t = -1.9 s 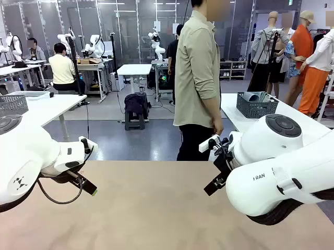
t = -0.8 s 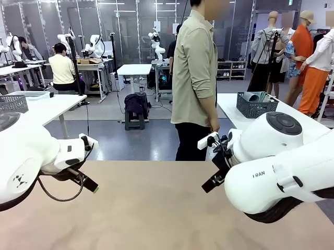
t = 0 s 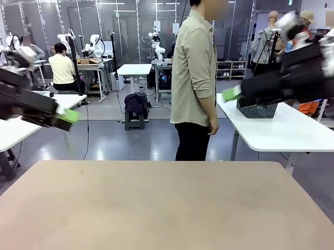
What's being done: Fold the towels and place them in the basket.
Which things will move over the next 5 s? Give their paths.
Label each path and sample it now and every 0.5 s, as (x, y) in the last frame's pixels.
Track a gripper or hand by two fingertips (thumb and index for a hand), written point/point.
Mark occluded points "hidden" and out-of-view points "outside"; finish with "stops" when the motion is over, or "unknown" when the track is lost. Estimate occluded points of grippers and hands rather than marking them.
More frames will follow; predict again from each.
dark gray plastic basket: (257, 106) (257, 106) (257, 106) (257, 106) (257, 106) (257, 106) (257, 106) (250, 104) (257, 85) (261, 75) (265, 64)
green towel: hidden (261, 101) (261, 101) (261, 101) (261, 101) (261, 101) (261, 101) (254, 100) (257, 83) (252, 89) (249, 93)
green towel: hidden (267, 102) (267, 102) (267, 102) (267, 102) (267, 102) (267, 102) (260, 100) (261, 84) (257, 89) (257, 92)
light gray towel: hidden (255, 99) (255, 99) (255, 99) (255, 99) (255, 99) (255, 99) (250, 98) (253, 82) (244, 91) (237, 97)
blue-gray towel: hidden (250, 99) (250, 99) (250, 99) (250, 99) (250, 99) (250, 99) (246, 98) (251, 82) (240, 92) (233, 99)
hand on the left: (217, 132)/(211, 135) (217, 132)/(211, 135) (216, 131)/(210, 134) (214, 129)/(208, 132) (226, 118)/(222, 122) (249, 103)/(246, 109) (266, 100)/(265, 107) (260, 99)/(259, 106) (263, 81)/(261, 87) (266, 72)/(267, 79) (268, 61)/(271, 67)
hand on the right: outside outside outside outside outside (239, 84)/(242, 87) (246, 89)/(250, 92) outside (245, 68)/(249, 68) (245, 68)/(249, 67) (247, 62)/(251, 61)
robot's left gripper: (80, 120)/(73, 127) (23, 96)/(48, 120) (25, 97)/(48, 122) outside/(11, 91) outside outside outside outside outside stops
robot's right gripper: (238, 104)/(223, 96) (267, 103)/(282, 75) (267, 97)/(280, 69) (314, 95)/(326, 65) outside outside outside outside outside stops

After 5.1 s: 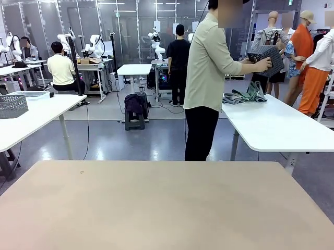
dark gray plastic basket: (266, 61) (252, 76) (258, 90) (280, 105) (307, 124) stops
green towel: (249, 94) (251, 96) (252, 96) (252, 96) (252, 96) (252, 96) (252, 96) (252, 96) (250, 92) (247, 80) (233, 90)
hand on the left: (269, 58)/(271, 64) (257, 70)/(259, 76) (260, 86)/(261, 93) (277, 103)/(280, 112) (307, 118)/(310, 127) (278, 122)/(281, 131) (204, 137)/(194, 141) (225, 136)/(219, 140) (226, 134)/(220, 139) (228, 124)/(222, 130) (245, 85)/(245, 92)
hand on the right: (247, 60)/(251, 59) outside outside (257, 87)/(264, 86) outside (271, 105)/(277, 104) (231, 103)/(229, 108) (237, 96)/(241, 98) (242, 83)/(246, 82) (244, 62)/(248, 59) (239, 63)/(243, 62)

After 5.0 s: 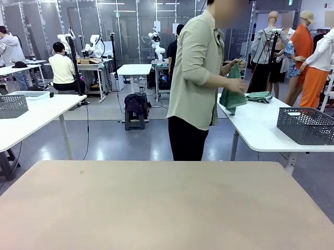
green towel: (233, 90) (206, 112) (162, 141) (156, 167) (158, 194) (160, 207) stops
hand on the left: (245, 85)/(245, 92) (190, 116)/(187, 123) (139, 123)/(139, 130) (128, 138)/(127, 147) (126, 154)/(124, 165) (128, 169)/(125, 180) (130, 164)/(127, 173) (132, 160)/(128, 167) (168, 153)/(165, 158) (203, 147)/(197, 151) (218, 142)/(212, 147)
hand on the right: (239, 63)/(243, 62) (215, 80)/(216, 85) (185, 114)/(185, 119) (185, 136)/(185, 142) (193, 155)/(193, 163) (194, 170)/(195, 179) (195, 155)/(197, 163) (196, 141)/(198, 147) (217, 129)/(220, 136) (222, 114)/(225, 119) (227, 101)/(231, 104)
robot's left gripper: outside outside outside outside outside outside outside outside (5, 104)/(5, 129) (52, 144)/(31, 151) (35, 185)/(29, 170)
robot's right gripper: outside outside outside outside outside outside outside outside outside outside/(310, 128) (333, 151)/(313, 162)

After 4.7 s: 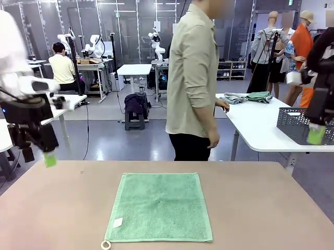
light gray towel: (236, 97) (236, 97) (236, 97) (236, 93) (234, 86) (235, 86) (242, 89) (251, 86) hidden hidden hidden
hand on the left: (217, 144)/(210, 148) (218, 140)/(214, 146) (219, 132)/(216, 138) (225, 116)/(221, 121) (237, 88)/(236, 93) (247, 66)/(250, 71) (259, 65)/(262, 70) (273, 60)/(276, 65) (263, 75)/(266, 80) (247, 95)/(250, 101) (246, 104)/(249, 110)
hand on the right: (224, 108)/(226, 113) (229, 97)/(233, 99) (233, 93)/(239, 93) (234, 89)/(240, 88) (233, 70)/(237, 68) (234, 61)/(239, 59) outside (256, 63)/(260, 61) outside outside outside
robot's left gripper: (50, 164)/(31, 161) (32, 190)/(33, 172) (32, 191)/(33, 174) (48, 188)/(55, 168) (71, 206)/(85, 183) (81, 225)/(96, 201) (89, 223)/(100, 199) (87, 224)/(98, 200) (88, 224)/(98, 200) (91, 225)/(102, 201) (101, 239)/(111, 214)
robot's right gripper: outside/(313, 144) (322, 158)/(307, 172) (326, 153)/(310, 166) (305, 151)/(294, 166) (269, 174)/(266, 194) (248, 199)/(250, 223) (245, 202)/(253, 227) (243, 201)/(254, 227) (243, 200)/(254, 226) (238, 198)/(248, 224) (217, 201)/(225, 228)

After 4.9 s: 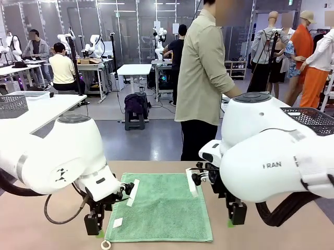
light gray towel: hidden hidden (244, 110) (245, 109) (247, 109) (247, 114) (247, 114) (250, 119) (260, 130) (265, 134) (265, 134)
hand on the left: (246, 103)/(249, 109) (245, 108)/(245, 113) (243, 112)/(241, 118) (240, 114)/(237, 120) (238, 117)/(235, 123) (243, 118)/(240, 124) (255, 114)/(252, 120) (261, 117)/(259, 123) (271, 127)/(269, 134) (254, 131)/(250, 139) (222, 132)/(217, 138)
hand on the right: outside outside (237, 100)/(243, 103) (241, 97)/(247, 101) (246, 102)/(253, 104) (247, 113)/(254, 113) outside outside outside outside outside
robot's left gripper: (100, 236)/(109, 211) (104, 246)/(114, 220) (104, 246)/(113, 220) (103, 248)/(113, 222) outside/(113, 225) outside/(113, 225) outside/(111, 226) outside/(110, 229) outside/(110, 232) outside/(111, 234) outside/(110, 238)
robot's right gripper: (222, 200)/(230, 227) (206, 211)/(211, 239) (205, 220)/(210, 248) (208, 228)/outside (209, 234)/outside (209, 234)/outside (210, 237)/outside (208, 236)/outside (208, 236)/outside (209, 239)/outside (209, 239)/outside

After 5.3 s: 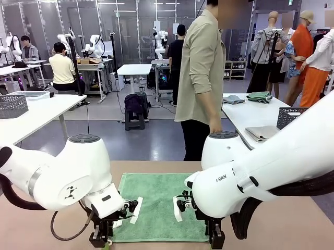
blue-gray towel: (232, 99) (232, 99) (236, 97) (237, 96) (237, 96) (236, 95) (239, 100) (255, 98) (255, 102) (242, 109) hidden
hand on the left: (221, 133)/(217, 139) (224, 131)/(220, 137) (234, 116)/(230, 122) (239, 90)/(240, 96) (251, 75)/(253, 80) (255, 77)/(256, 82) (257, 89)/(256, 95) (262, 87)/(262, 92) (257, 93)/(257, 98) (255, 105)/(253, 111) outside
hand on the right: outside (230, 101)/(234, 102) (233, 86)/(237, 85) (232, 77)/(237, 75) (237, 73)/(241, 71) (232, 72)/(237, 71) (233, 76)/(237, 76) outside outside outside outside
robot's left gripper: (105, 249)/(110, 236) (105, 248)/(109, 237) (106, 245)/(108, 237) (106, 240)/(107, 238) (106, 240)/(106, 237) (108, 237)/(109, 235) (110, 232)/(110, 230) (108, 226)/(109, 223) (105, 225)/(106, 222) (105, 224)/(106, 222) (108, 201)/(108, 199)
robot's right gripper: (209, 238)/outside (210, 238)/outside (209, 238)/(211, 248) (209, 239)/(210, 245) (209, 241)/(209, 242) (205, 243)/(206, 245) (203, 243)/(203, 245) (207, 238)/(207, 240) (212, 234)/(212, 236) (211, 234)/(211, 236) (216, 214)/(216, 216)

